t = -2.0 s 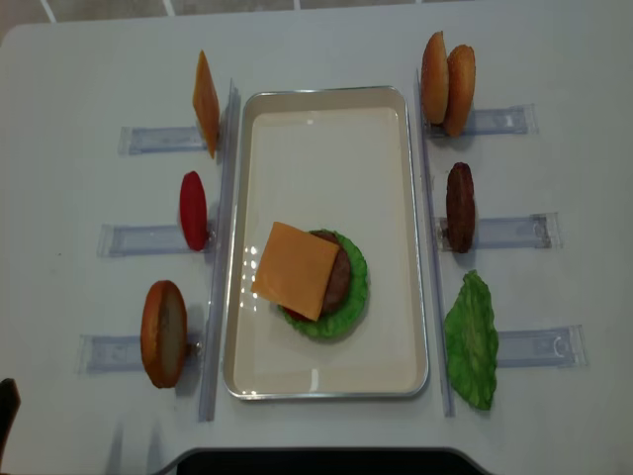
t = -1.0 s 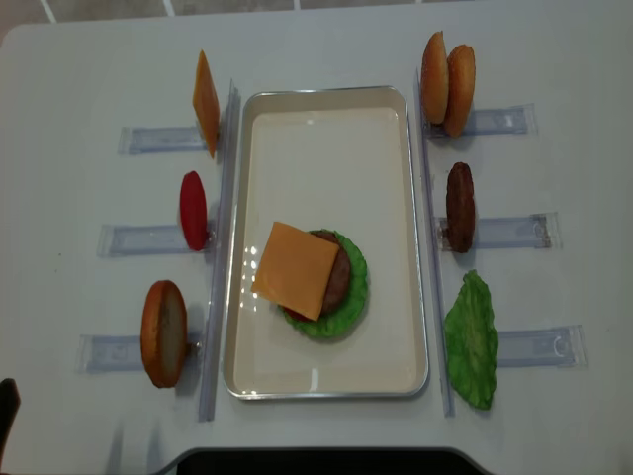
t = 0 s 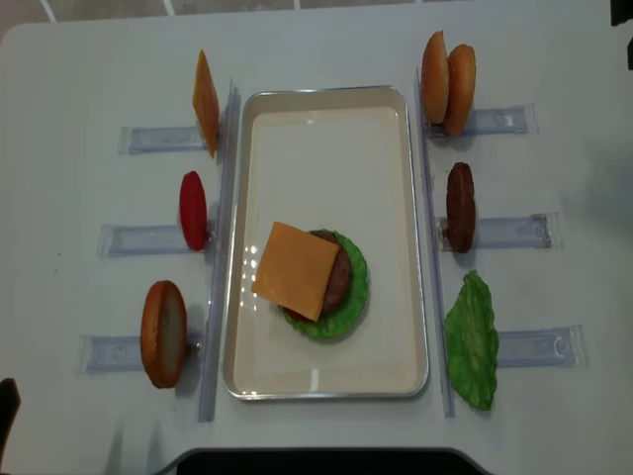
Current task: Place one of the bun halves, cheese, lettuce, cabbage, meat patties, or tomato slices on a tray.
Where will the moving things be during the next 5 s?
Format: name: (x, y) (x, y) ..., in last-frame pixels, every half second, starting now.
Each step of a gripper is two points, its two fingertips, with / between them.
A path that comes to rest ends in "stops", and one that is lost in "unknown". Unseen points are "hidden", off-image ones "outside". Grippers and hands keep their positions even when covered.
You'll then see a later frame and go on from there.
sesame top bun: (434, 78) (434, 78) (434, 78) (434, 78) (434, 78) (434, 78) (434, 78) (434, 77) (435, 69) (450, 36) (483, 72)
right gripper: (630, 67)/(631, 61) outside outside (420, 48)/(468, 41) (414, 56)/(463, 49) (410, 69)/(458, 66) (406, 78)/(455, 74) (409, 84)/(452, 79) (423, 75)/(451, 71) (436, 40)/(466, 36) (467, 75)/(498, 71)

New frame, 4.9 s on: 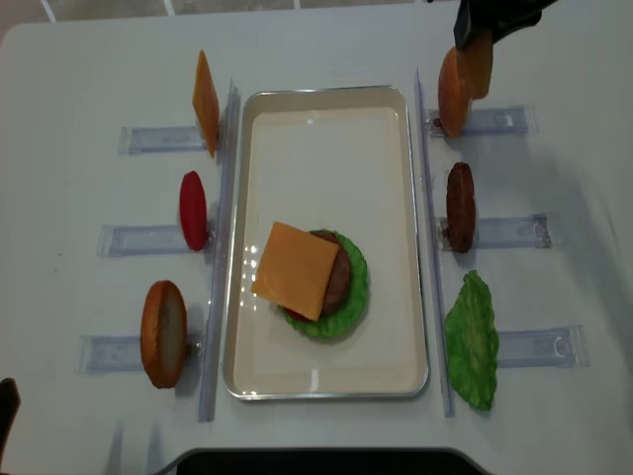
sesame top bun: (475, 47) (508, 152) (542, 238) (440, 283) (334, 268) (311, 254) (307, 259) (297, 272) (290, 278) (288, 282) (276, 262)
right gripper: (459, 47)/(491, 44) (491, 160)/(521, 159) (518, 242)/(543, 247) (424, 289)/(445, 294) (327, 270)/(345, 276) (309, 250)/(324, 259) (306, 251)/(321, 262) (295, 265)/(309, 274) (287, 272)/(302, 281) (285, 275)/(300, 284) (274, 255)/(288, 265)

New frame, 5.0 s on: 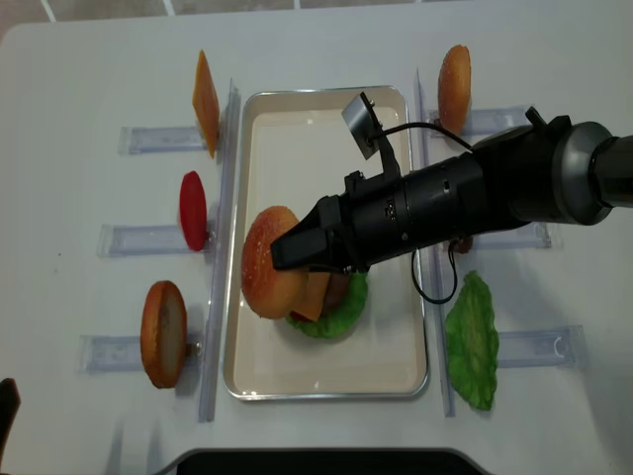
sesame top bun: (275, 262) (283, 259) (287, 257) (290, 255) (290, 255) (290, 255) (291, 258) (294, 263) (297, 268) (297, 268) (302, 266)
right gripper: (273, 255)/(288, 265) (281, 250)/(295, 261) (285, 248)/(299, 260) (289, 246)/(302, 258) (289, 246)/(302, 258) (289, 246)/(302, 258) (290, 250)/(303, 261) (293, 257)/(307, 266) (296, 263)/(310, 271) (295, 263)/(310, 271) (294, 260)/(316, 274)

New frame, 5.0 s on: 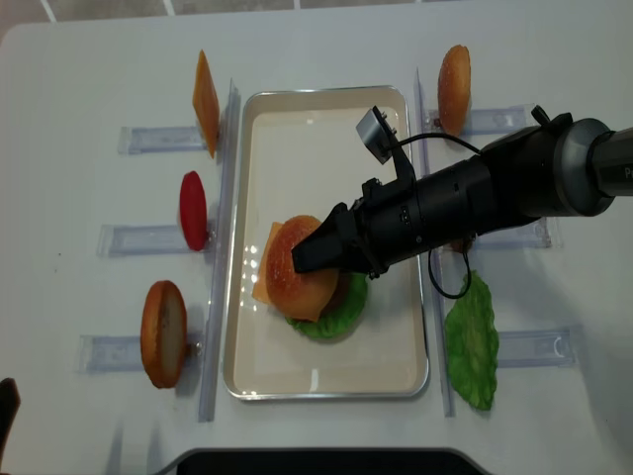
right gripper: (294, 260)/(315, 274) (299, 254)/(326, 268) (305, 248)/(336, 262) (312, 236)/(349, 252) (344, 200)/(388, 221) (444, 163)/(486, 187) outside outside outside outside outside

